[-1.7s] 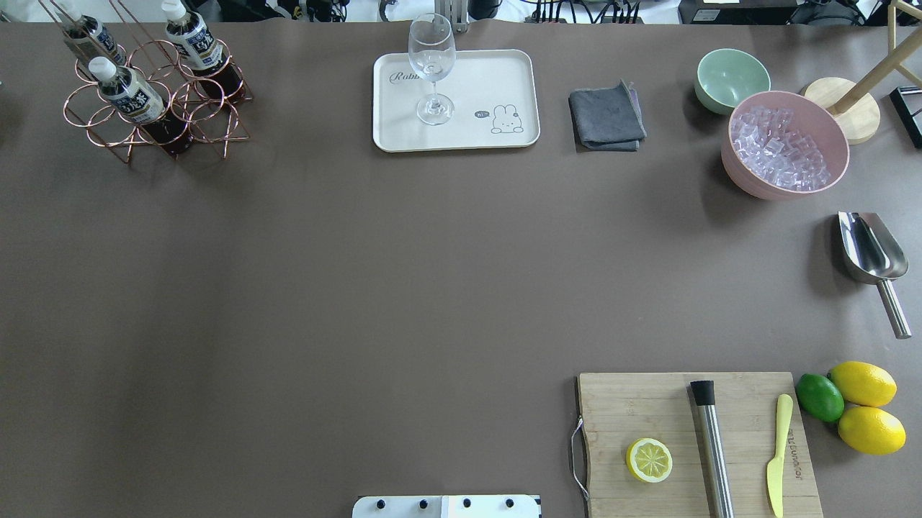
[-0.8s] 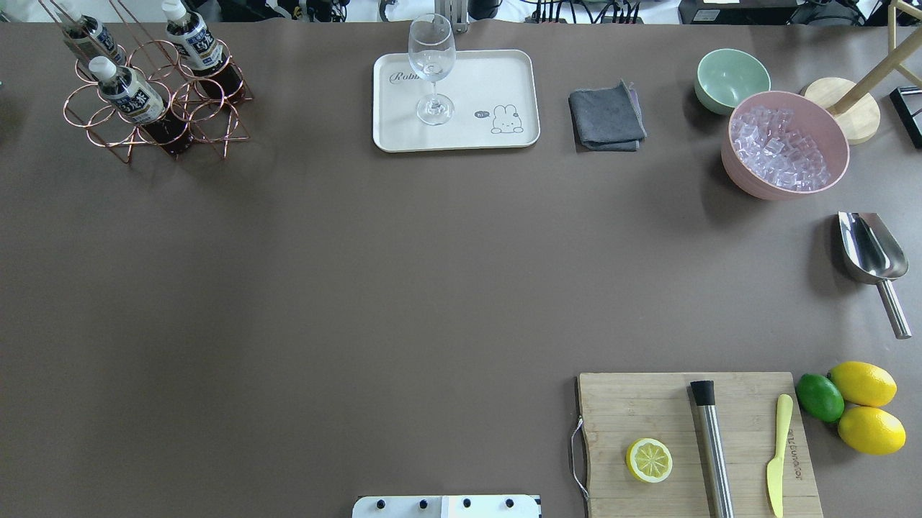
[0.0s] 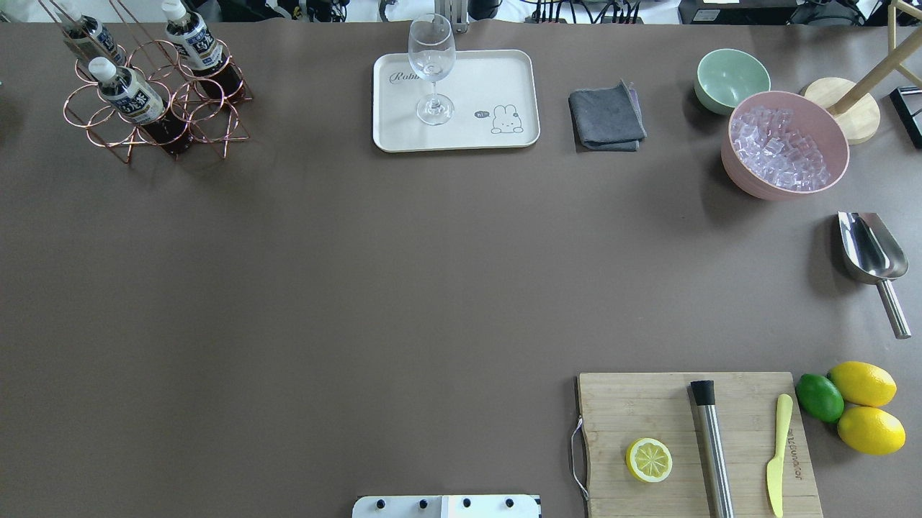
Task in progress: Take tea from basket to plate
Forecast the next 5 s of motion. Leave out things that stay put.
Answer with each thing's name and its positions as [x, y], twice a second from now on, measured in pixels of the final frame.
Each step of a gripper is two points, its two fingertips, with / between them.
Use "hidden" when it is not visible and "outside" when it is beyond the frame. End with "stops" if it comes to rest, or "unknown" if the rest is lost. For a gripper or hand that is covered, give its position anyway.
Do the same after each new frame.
copper wire basket: [153, 92] [153, 92] [153, 92] [153, 92] [153, 92] [149, 91] [146, 91] [124, 103] [99, 132] [168, 172] [243, 212]
tea bottle with white cap: [203, 53] [203, 53] [203, 53] [203, 53] [203, 53] [201, 53] [199, 53] [181, 62] [160, 89] [228, 128] [302, 167]
tea bottle with white cap: [143, 107] [143, 107] [143, 107] [143, 107] [143, 107] [139, 105] [136, 104] [111, 109] [75, 141] [150, 184] [232, 229]
tea bottle with white cap: [101, 56] [101, 56] [101, 56] [101, 56] [101, 56] [98, 55] [94, 55] [65, 63] [31, 88] [101, 130] [177, 174]
robot's left gripper: outside outside outside outside outside outside outside outside outside outside [115, 104]/[113, 122]

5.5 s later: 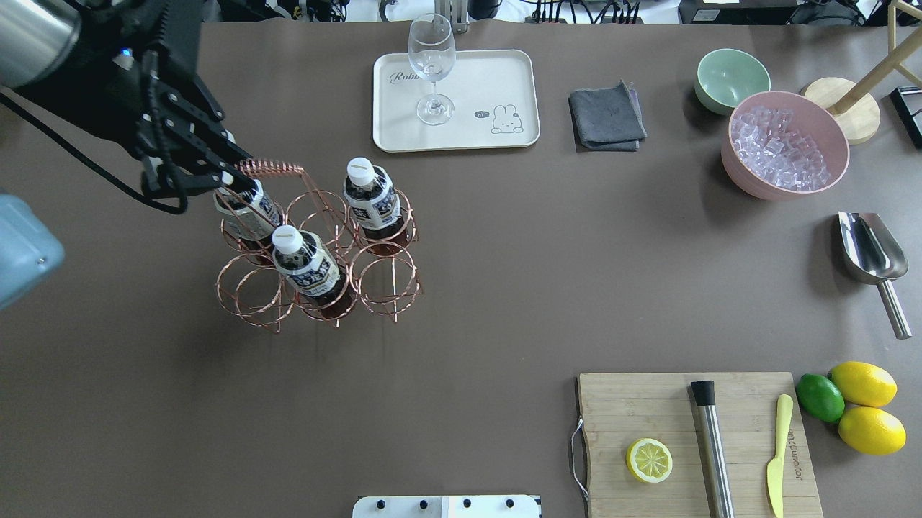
copper wire basket: [318, 252] [367, 272] [414, 294] [431, 310] [431, 309] stops
tea bottle with white cap: [376, 207] [424, 229] [469, 251] [487, 271] [485, 265] [485, 264] [484, 263] [484, 263] [487, 254] [490, 245] [502, 204]
tea bottle with white cap: [314, 273] [364, 293] [411, 316] [431, 342] [431, 335] stops
tea bottle with white cap: [254, 217] [303, 239] [348, 264] [363, 289] [364, 283] [364, 282] stops
robot's left gripper: [257, 173]/[255, 191] [356, 214]/[356, 232] [394, 237]/[395, 255] [416, 240]/[417, 257] [417, 239]/[418, 256] [414, 237]/[415, 255] stops
robot's right gripper: outside outside [814, 194]/[871, 225] [683, 176]/[737, 214] [585, 189]/[641, 225] [515, 207]/[572, 244] [482, 213]/[537, 248] [461, 212]/[511, 244] [468, 226]/[496, 244] [485, 220]/[506, 234] [520, 143]/[543, 162]

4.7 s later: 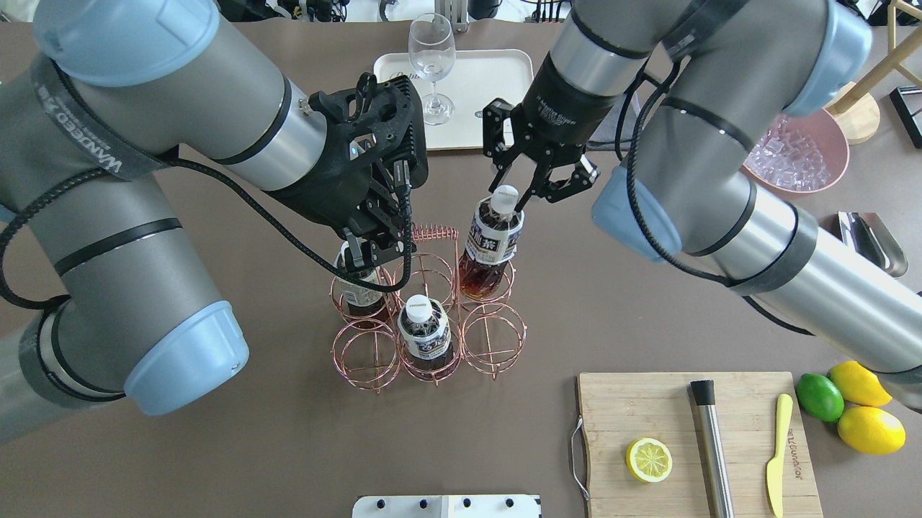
copper wire basket: [426, 305] [435, 299] [444, 292] [418, 280] [334, 187] [224, 164] [136, 132] [112, 110] [112, 94] [120, 78] [127, 77]
tea bottle with white cap: [491, 242] [507, 179] [519, 119] [520, 82] [510, 78] [505, 78] stops
tea bottle with white cap: [426, 334] [432, 325] [439, 313] [415, 303] [327, 210] [213, 183] [123, 149] [95, 119] [93, 98] [101, 81] [110, 82]
tea bottle with white cap: [362, 278] [369, 271] [377, 264] [350, 256] [258, 163] [154, 136] [63, 95] [40, 66] [42, 49] [54, 36] [66, 38]
robot's left gripper: [409, 235]/[410, 252] [408, 233]/[409, 250] [400, 228]/[401, 247] [368, 191]/[369, 210] [235, 108]/[236, 127] [94, 50]/[95, 68] [4, 21]/[3, 39] outside outside outside outside
robot's right gripper: [497, 193]/[519, 209] [531, 117]/[553, 136] [528, 66]/[549, 80] [527, 40]/[546, 49] [510, 39]/[530, 45] [496, 31]/[532, 40] [480, 3]/[539, 19] [589, 27]/[653, 38] [826, 144]/[886, 140] outside outside

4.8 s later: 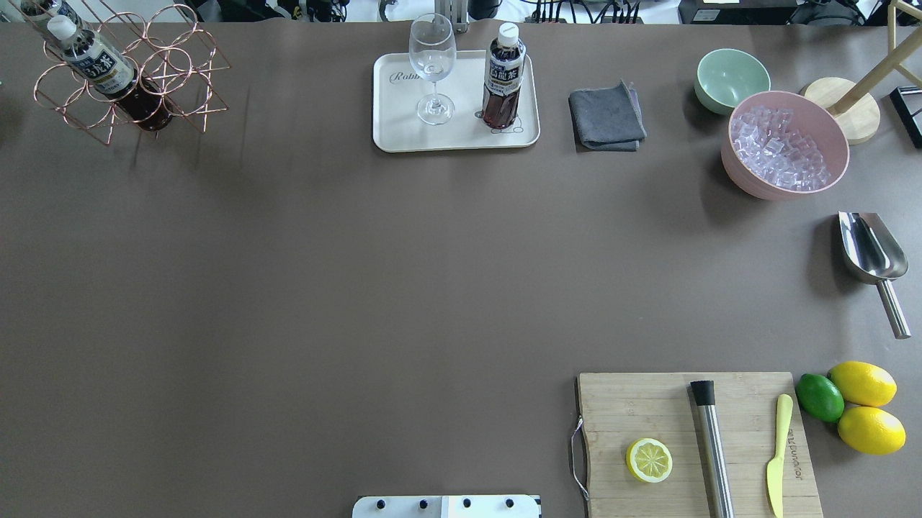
copper wire basket: [130, 68] [127, 87] [143, 78] stops
tea bottle with white cap: [111, 73] [111, 92] [127, 84] [131, 89] stops
tea bottle with white cap: [68, 30] [67, 49] [84, 43] stops

